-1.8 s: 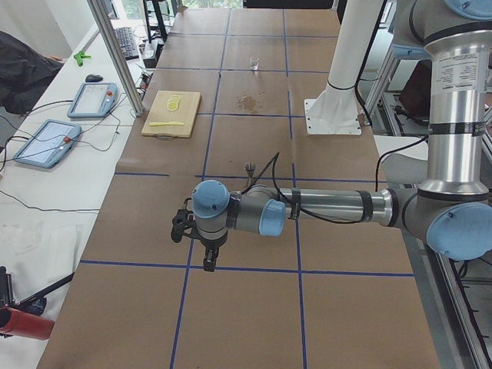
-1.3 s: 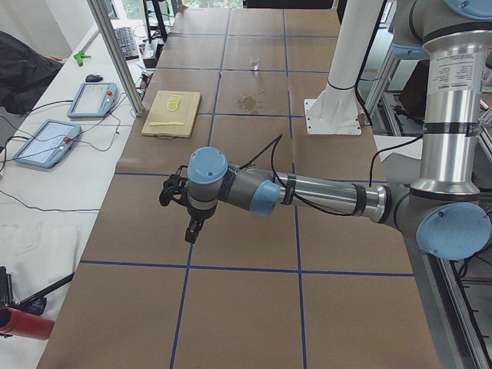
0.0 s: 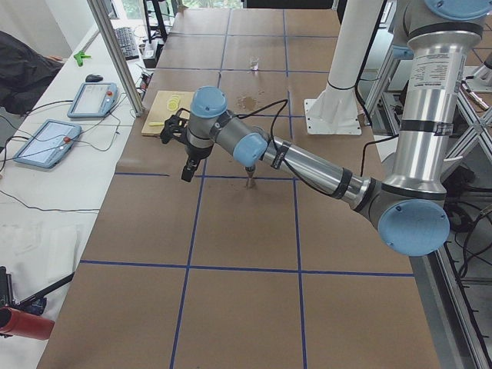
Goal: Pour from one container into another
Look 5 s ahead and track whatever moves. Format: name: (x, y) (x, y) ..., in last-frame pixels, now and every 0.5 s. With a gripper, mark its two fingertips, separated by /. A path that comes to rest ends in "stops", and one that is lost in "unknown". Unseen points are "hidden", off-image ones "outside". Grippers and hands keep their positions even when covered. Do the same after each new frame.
robot's left gripper: (188, 180)/(199, 159) (209, 164)/(216, 145) (230, 163)/(236, 143) (251, 166)/(252, 146) (267, 168)/(266, 149) (277, 175)/(274, 157) (280, 172)/(276, 156) (274, 178)/(270, 163) (270, 177)/(266, 162) (265, 180)/(262, 165) (261, 183)/(259, 169)
robot's right gripper: (243, 4)/outside (245, 6)/(246, 1) (249, 9)/(250, 4) (252, 10)/(252, 5) (252, 10)/(252, 5) (253, 11)/(253, 6) (252, 12)/(252, 7) (251, 14)/(252, 8) (252, 23)/(254, 18) (254, 31)/(256, 25) (257, 36)/(260, 30)

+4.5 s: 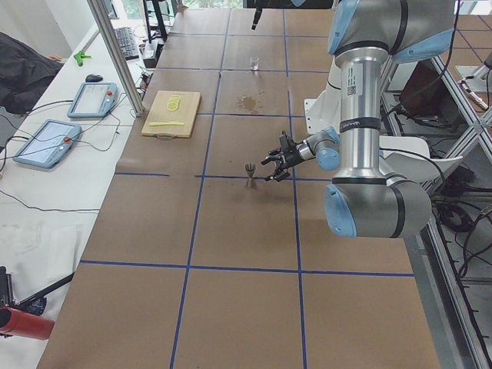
metal jigger: (250, 175) (250, 175) (250, 175) (250, 175) (250, 175) (249, 173) (246, 163) (243, 153) (244, 137) (245, 122) (246, 107)
robot's left gripper: (265, 180)/(262, 165) (261, 183)/(259, 169) (256, 183)/(254, 171) (251, 183)/(249, 173) (247, 184)/(245, 175) (246, 182)/(244, 176) (243, 176)/(242, 172) (238, 158)/(237, 154) (238, 145)/(237, 141) (238, 133)/(238, 129) (241, 112)/(242, 108)
robot's right gripper: (254, 31)/(256, 25) (257, 35)/(259, 30) (259, 38)/(261, 32) (259, 38)/(262, 32) (259, 38)/(262, 32) (259, 38)/(262, 32) (260, 39)/(262, 32) (261, 43)/(263, 36) (263, 50)/(264, 42) (263, 52)/(263, 44) (262, 55)/(262, 46)

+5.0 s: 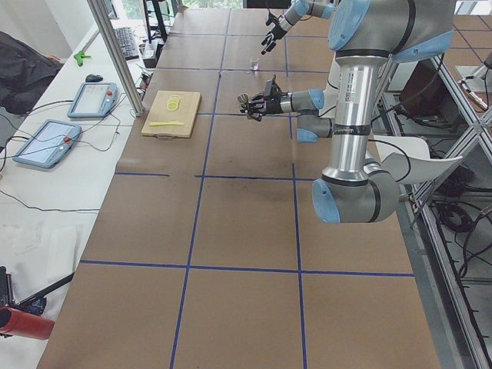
robot's right gripper: (262, 55)/(262, 46) (262, 58)/(262, 49) (261, 60)/(261, 52) (260, 65)/(260, 56) (260, 66)/(260, 57) (256, 68)/(256, 59) (253, 69)/(254, 59) stops

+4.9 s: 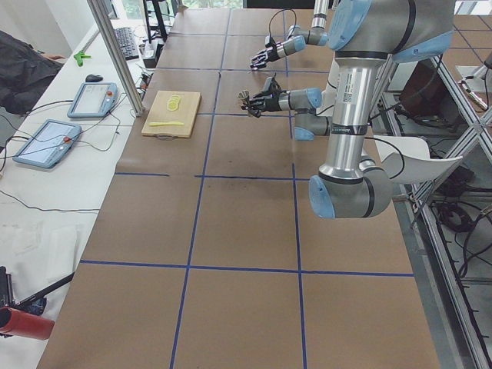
metal jigger: (247, 103) (248, 104) (249, 104) (249, 101) (250, 95) (251, 89) (249, 87) (248, 85) (247, 83) (244, 81) (243, 80)
small clear glass: (254, 64) (254, 61) (253, 58) (249, 57) (244, 56) (238, 55) (235, 55) (232, 52) (230, 50) stops
robot's left gripper: (242, 108)/(244, 105) (242, 108)/(244, 104) (244, 110)/(245, 107) (246, 108)/(247, 105) (249, 103)/(251, 101) (248, 93)/(250, 91) (245, 92)/(248, 90) (244, 90)/(247, 88) (244, 88)/(246, 86) (241, 85)/(243, 83) (239, 84)/(241, 82)
robot's right gripper: (251, 68)/(252, 62) (250, 67)/(251, 63) (249, 65)/(249, 60) (249, 62)/(247, 56) (242, 61)/(240, 55) (236, 61)/(234, 54) (232, 61)/(229, 53) (229, 58)/(226, 49) (228, 56)/(225, 47) stops

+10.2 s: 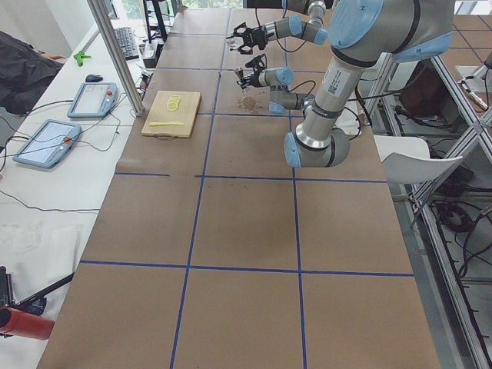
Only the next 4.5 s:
metal jigger: (242, 78) (242, 79) (242, 79) (242, 79) (242, 79) (242, 79) (242, 80) (238, 80) (231, 89) (226, 108)
small clear glass: (233, 44) (233, 43) (233, 43) (233, 43) (234, 43) (234, 40) (235, 36) stops
robot's left gripper: (239, 83)/(241, 81) (239, 83)/(241, 81) (239, 84)/(241, 82) (239, 84)/(241, 82) (239, 83)/(241, 82) (238, 83)/(241, 81) (238, 86)/(241, 84) (235, 83)/(237, 81) (224, 92)/(226, 90) (220, 113)/(221, 111)
robot's right gripper: (230, 50)/(227, 39) (230, 49)/(227, 39) (230, 48)/(227, 37) (230, 48)/(228, 38) (232, 49)/(229, 38) (231, 46)/(229, 35) (232, 40)/(230, 30) (233, 41)/(232, 31) (235, 46)/(234, 38) (234, 41)/(234, 33)

